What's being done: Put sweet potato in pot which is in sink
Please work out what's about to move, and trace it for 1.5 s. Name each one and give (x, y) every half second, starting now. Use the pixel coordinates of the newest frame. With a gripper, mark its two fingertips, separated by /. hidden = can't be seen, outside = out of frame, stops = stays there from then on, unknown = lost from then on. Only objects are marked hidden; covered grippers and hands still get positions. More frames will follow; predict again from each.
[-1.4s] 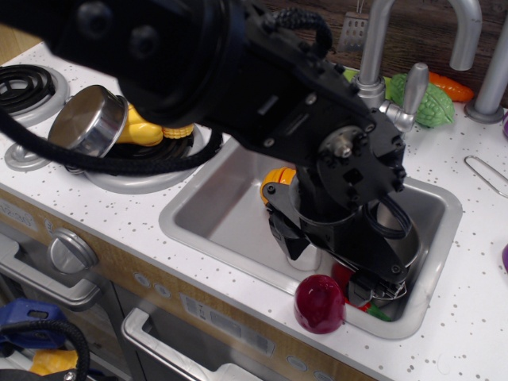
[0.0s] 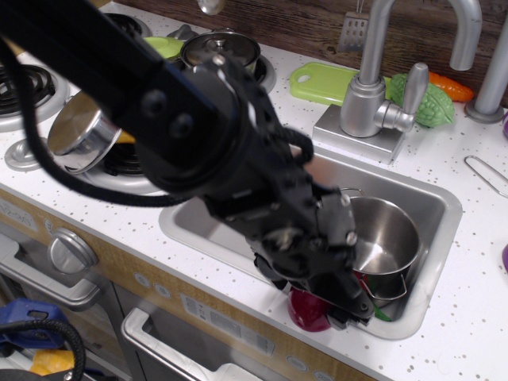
dark red sweet potato: (312, 304) (308, 301) (328, 267) (353, 226)
black gripper: (281, 289)/(337, 327) (282, 298)/(330, 328) (304, 265)/(349, 296) (330, 221)/(375, 256)

